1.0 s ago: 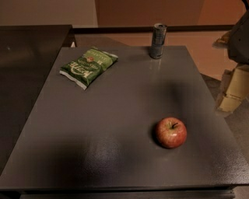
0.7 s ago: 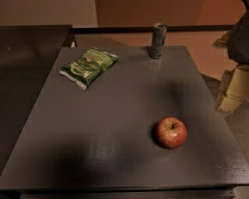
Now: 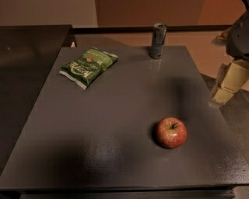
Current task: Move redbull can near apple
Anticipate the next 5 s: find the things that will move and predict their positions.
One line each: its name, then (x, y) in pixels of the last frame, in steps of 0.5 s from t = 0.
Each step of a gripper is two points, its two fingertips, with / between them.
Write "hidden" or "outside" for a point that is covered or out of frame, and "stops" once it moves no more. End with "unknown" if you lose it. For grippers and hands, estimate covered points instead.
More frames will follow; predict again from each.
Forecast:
slim Red Bull can: (158, 41) (158, 41) (158, 41) (158, 41) (158, 41) (158, 41) (158, 41) (158, 41) (158, 41) (161, 40) (164, 38)
robot gripper with tan fingers: (213, 104)/(214, 42) (202, 89)/(207, 35) (190, 77)/(200, 31) (178, 69)/(193, 30) (167, 63)/(185, 30) (159, 58)/(179, 30) (154, 52)/(174, 28) (152, 45)/(166, 28) (151, 38)/(158, 30) (154, 36)/(160, 28) (157, 33)/(163, 25)

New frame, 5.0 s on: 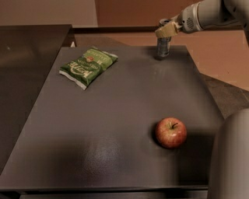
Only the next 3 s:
slim Red Bull can: (164, 38) (166, 44) (167, 54) (166, 66) (166, 76) (166, 85) (167, 94)
robot gripper with tan fingers: (157, 33)/(163, 25) (159, 39)/(165, 30) (160, 49)/(165, 38) (158, 61)/(164, 50) (157, 72)/(164, 59) (157, 82)/(164, 68) (157, 92)/(164, 76)

